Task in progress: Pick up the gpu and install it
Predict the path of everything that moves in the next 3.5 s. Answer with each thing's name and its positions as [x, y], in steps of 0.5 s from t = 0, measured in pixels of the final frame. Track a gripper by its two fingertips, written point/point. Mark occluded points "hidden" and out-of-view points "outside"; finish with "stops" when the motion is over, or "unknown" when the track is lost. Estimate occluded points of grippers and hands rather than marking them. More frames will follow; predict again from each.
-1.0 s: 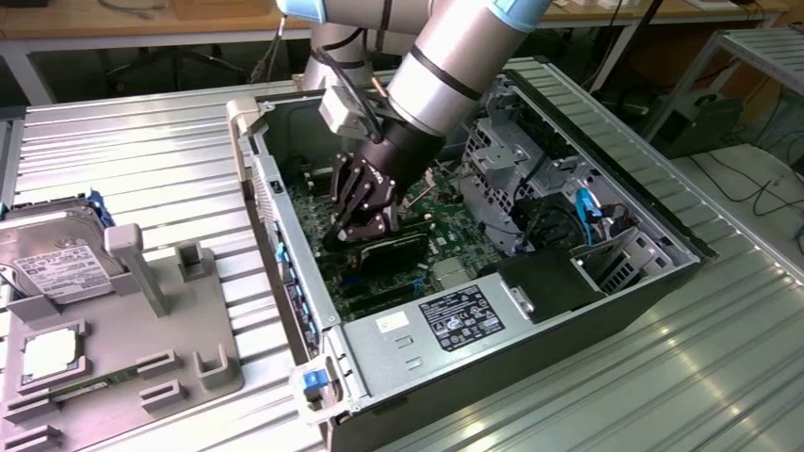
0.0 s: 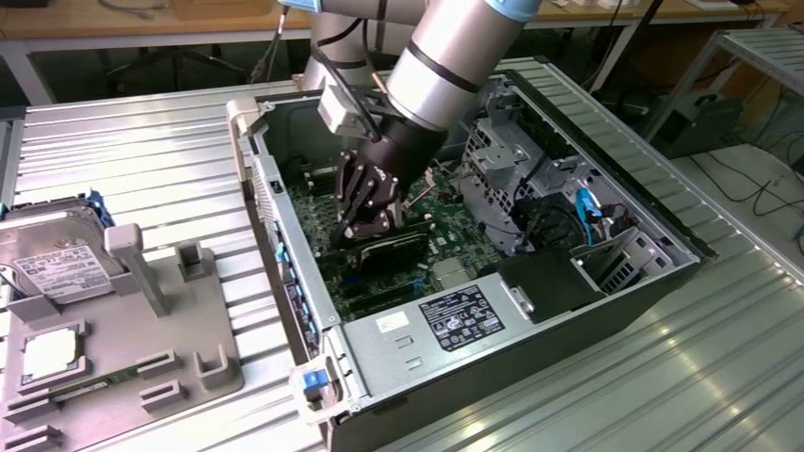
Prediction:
gripper: [337, 244]/[337, 244] [345, 244]/[345, 245] [351, 245]/[352, 245] [356, 244]/[356, 245] [357, 241]/[357, 241] [367, 239]/[367, 240] stops

